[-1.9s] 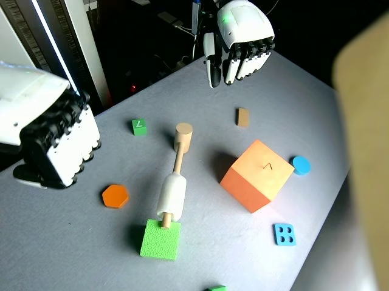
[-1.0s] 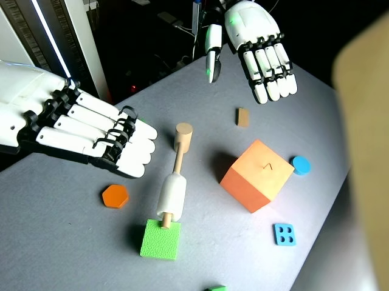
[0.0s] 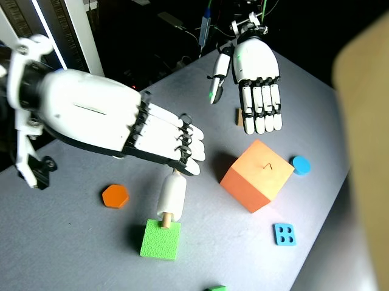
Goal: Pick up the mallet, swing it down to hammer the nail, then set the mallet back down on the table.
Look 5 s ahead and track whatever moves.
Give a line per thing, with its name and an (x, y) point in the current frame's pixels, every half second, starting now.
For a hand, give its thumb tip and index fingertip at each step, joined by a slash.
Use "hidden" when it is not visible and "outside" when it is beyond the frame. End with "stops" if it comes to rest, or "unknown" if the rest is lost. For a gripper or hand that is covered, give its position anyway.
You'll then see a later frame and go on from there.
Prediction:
left robot hand: (120, 155)/(201, 135) (152, 159)/(215, 163) (142, 164)/(224, 139) (148, 160)/(218, 138) (161, 177)/(220, 177) (163, 183)/(216, 184) (165, 188)/(218, 186) (166, 190)/(216, 190) (166, 191)/(212, 192) (166, 190)/(197, 189) (165, 188)/(183, 186)
right robot hand: (213, 102)/(250, 132) (218, 112)/(257, 141) (213, 118)/(250, 146) (210, 121)/(248, 150) (210, 122)/(247, 153) stops

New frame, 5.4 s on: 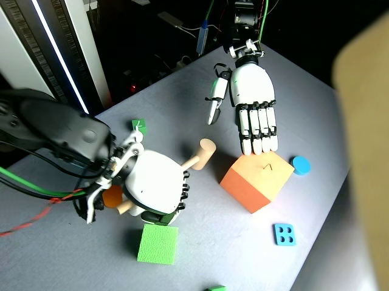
wooden mallet with white grip: (165, 181) (167, 184) (209, 169) (237, 168) (222, 185) (201, 183) (176, 164) (156, 138) (157, 133) (166, 142) (172, 153)
left robot hand: (164, 187)/(171, 184) (165, 190)/(175, 188) (205, 177)/(216, 175) (233, 176)/(243, 174) (219, 192)/(228, 189) (200, 188)/(209, 186) (177, 167)/(187, 168) (158, 138)/(171, 140) (160, 131)/(173, 134) (168, 140)/(181, 144) (173, 146)/(194, 153)
right robot hand: (210, 123)/(247, 153) (210, 123)/(247, 153) (210, 123)/(247, 153) (210, 123)/(247, 153) (210, 123)/(247, 153) (210, 123)/(247, 153) (211, 122)/(248, 152) (213, 120)/(252, 150) (215, 117)/(257, 150) (217, 112)/(261, 145) (216, 108)/(261, 141)

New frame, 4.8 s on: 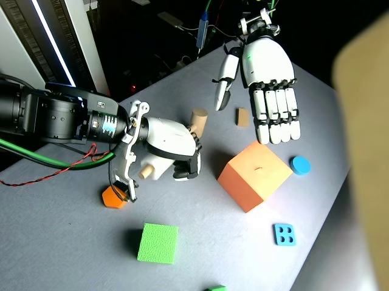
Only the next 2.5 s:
wooden mallet with white grip: (171, 148) (173, 161) stops
left robot hand: (173, 145)/(185, 150) (173, 148)/(207, 157) (157, 149)/(205, 152) (133, 152)/(172, 150) (115, 156)/(131, 157) (108, 159)/(120, 161)
right robot hand: (218, 109)/(264, 142) (212, 105)/(256, 140) (210, 104)/(255, 139) (209, 104)/(247, 127) (205, 105)/(225, 109) (200, 106)/(212, 108)

